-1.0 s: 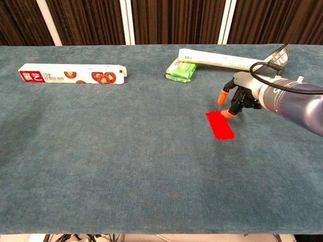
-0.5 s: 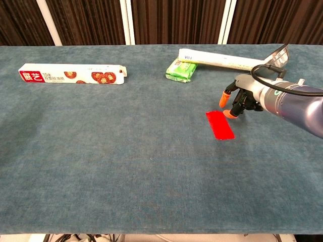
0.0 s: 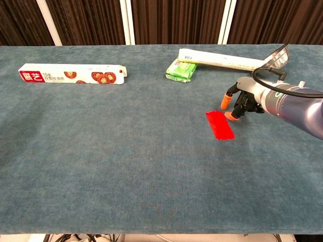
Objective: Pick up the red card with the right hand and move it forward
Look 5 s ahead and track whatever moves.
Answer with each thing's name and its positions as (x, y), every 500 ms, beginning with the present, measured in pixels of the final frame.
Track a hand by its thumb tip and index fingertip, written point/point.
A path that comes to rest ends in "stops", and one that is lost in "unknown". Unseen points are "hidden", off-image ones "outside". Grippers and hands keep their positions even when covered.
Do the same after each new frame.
right robot hand: (225, 114)/(223, 108) (224, 116)/(221, 111) (223, 118)/(220, 112) (219, 118)/(217, 111) (216, 115)/(213, 109) (218, 109)/(215, 105) (222, 112)/(219, 108) (222, 115)/(220, 111) (220, 115)/(218, 111) (218, 114)/(217, 110) (215, 114)/(215, 110)

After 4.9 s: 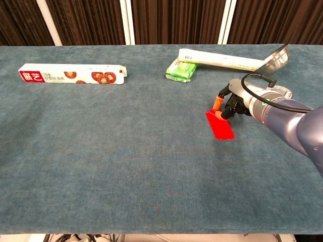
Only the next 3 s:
red card: (220, 125) (220, 125) (220, 125) (215, 122) (215, 112) (222, 52) (220, 2)
right robot hand: (216, 113)/(215, 110) (213, 114)/(213, 110) (211, 114)/(211, 110) (206, 110)/(206, 108) (206, 101)/(205, 99) (219, 32)/(217, 29) outside

